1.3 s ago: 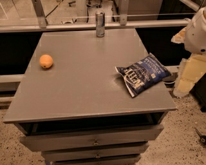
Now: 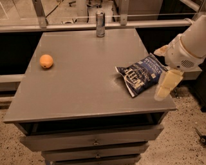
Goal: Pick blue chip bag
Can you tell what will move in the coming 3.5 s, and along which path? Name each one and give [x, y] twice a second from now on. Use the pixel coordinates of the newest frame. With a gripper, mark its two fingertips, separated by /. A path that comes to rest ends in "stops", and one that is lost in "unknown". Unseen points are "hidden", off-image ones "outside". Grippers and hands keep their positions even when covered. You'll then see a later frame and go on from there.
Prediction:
blue chip bag: [143, 75] [143, 75] [143, 75] [142, 72] [140, 69] [136, 67] [125, 62] [117, 58]
robot gripper: [158, 99]/[154, 53] [156, 96]/[153, 52] [154, 93]/[152, 51] [150, 84]/[149, 56] [145, 75]/[145, 61] [139, 68]/[140, 63] [130, 61]/[131, 55] [123, 55]/[125, 49]

